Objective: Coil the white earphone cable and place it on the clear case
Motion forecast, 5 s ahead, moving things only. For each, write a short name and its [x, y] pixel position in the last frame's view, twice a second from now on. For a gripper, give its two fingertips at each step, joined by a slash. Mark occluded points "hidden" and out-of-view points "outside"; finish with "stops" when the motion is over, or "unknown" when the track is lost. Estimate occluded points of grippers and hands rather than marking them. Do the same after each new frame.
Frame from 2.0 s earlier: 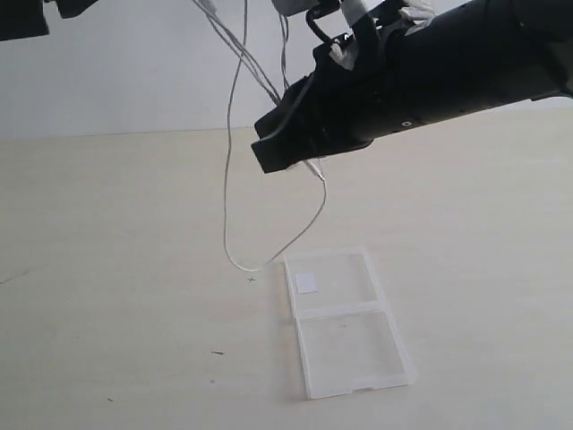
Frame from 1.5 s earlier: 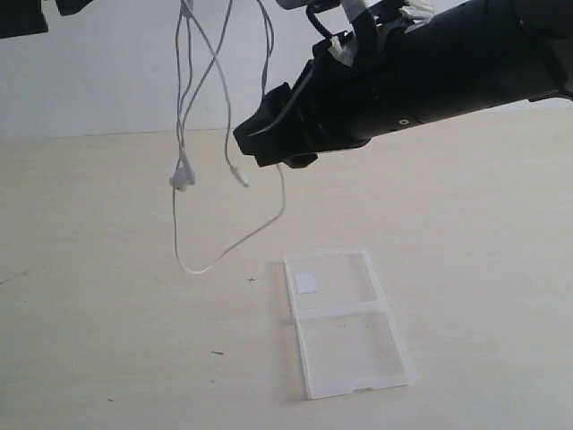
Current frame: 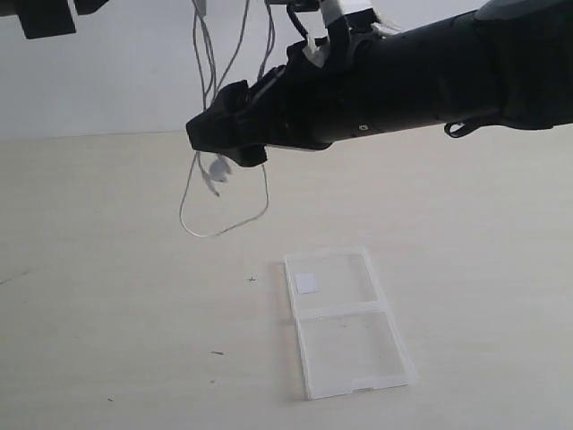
white earphone cable: [226, 116] [239, 116] [252, 116] [254, 111] [253, 105] [196, 98] [205, 109] [236, 121] [226, 121] [254, 128] [281, 133]
robot's right gripper: [185, 135]/[249, 115] [203, 127]/[258, 111] [229, 114]/[246, 110] [243, 107]/[260, 100] [260, 104]/[277, 94] [230, 131]/[273, 114] [186, 112]/[249, 95] [168, 101]/[237, 87] [173, 89]/[219, 76] [206, 102]/[208, 101] [223, 102]/[225, 101]

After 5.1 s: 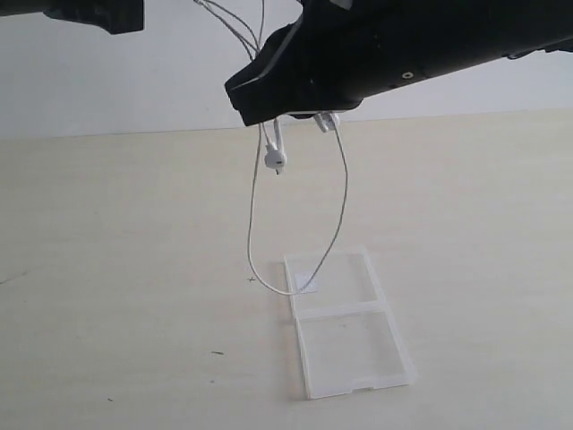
white earphone cable: [286, 134] [300, 127] [304, 133] [283, 135] [254, 129] [226, 122] [222, 117] [224, 112] [231, 111] [229, 109] [244, 104]
robot's right gripper: [226, 100]/[228, 99] [236, 126]/[238, 125] [270, 115]/[271, 114] [242, 121]/[244, 120] [214, 128]/[260, 104] [202, 128]/[260, 110] [189, 130]/[246, 115] [178, 99]/[238, 88] [167, 96]/[225, 86] [168, 88]/[216, 80] [199, 99]/[201, 98]

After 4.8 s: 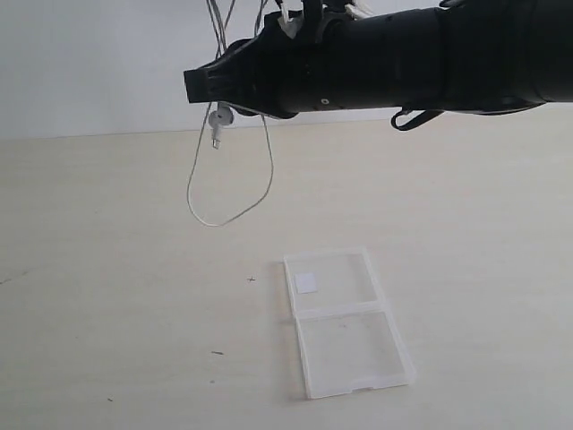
white earphone cable: [228, 107] [267, 99] [315, 84] [362, 59] [359, 56] [366, 114] [380, 151] [377, 120] [375, 133] [373, 176] [372, 219]
robot's left gripper: outside outside outside outside [252, 91]/[253, 92] [348, 220]/[350, 222] [390, 266]/[394, 270] [342, 258]/[384, 290] [292, 143]/[342, 177] [232, 101]/[271, 119] [116, 167]/[116, 167]
robot's right gripper: [193, 83]/[195, 83] [235, 93]/[237, 92] [270, 53]/[272, 52] outside outside [344, 46]/[346, 44] [352, 85]/[354, 83] [352, 33]/[354, 31] [361, 15]/[363, 14] [397, 36]/[399, 34] [368, 167]/[370, 165]

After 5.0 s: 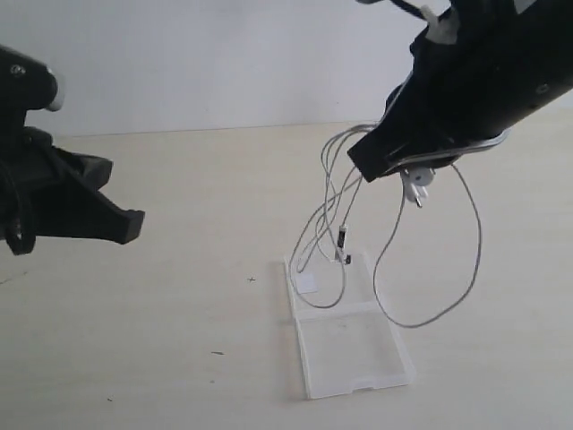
white earphone cable: [372, 219] [369, 266] [367, 313] [357, 317] [350, 324] stops
robot's left gripper: [116, 167]/[116, 167] [50, 206]/[51, 206] [69, 209]/[69, 209] [93, 224]/[94, 224] [99, 233]/[100, 233] [92, 240]/[92, 240] [74, 236]/[75, 236] stops
robot's right gripper: [368, 167]/[370, 165] [370, 236]/[372, 235] [368, 289]/[370, 288] [348, 267]/[350, 266] [333, 283]/[334, 283] [324, 302]/[370, 279] [364, 242]/[373, 237] [465, 176]/[466, 175] outside outside outside

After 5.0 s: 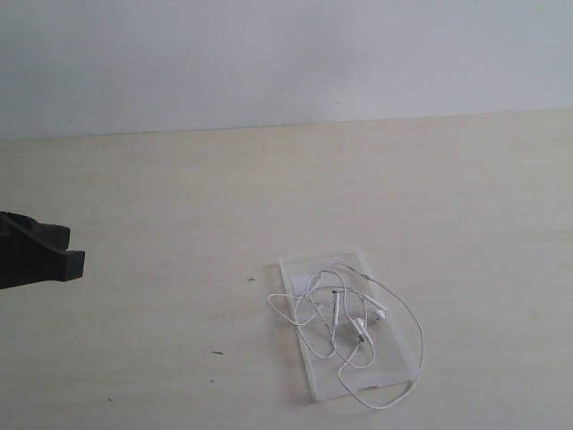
robot's left gripper: [73, 236]/[74, 236] [73, 236]/[74, 236] [73, 236]/[74, 236] [73, 236]/[74, 236] outside outside outside outside outside stops

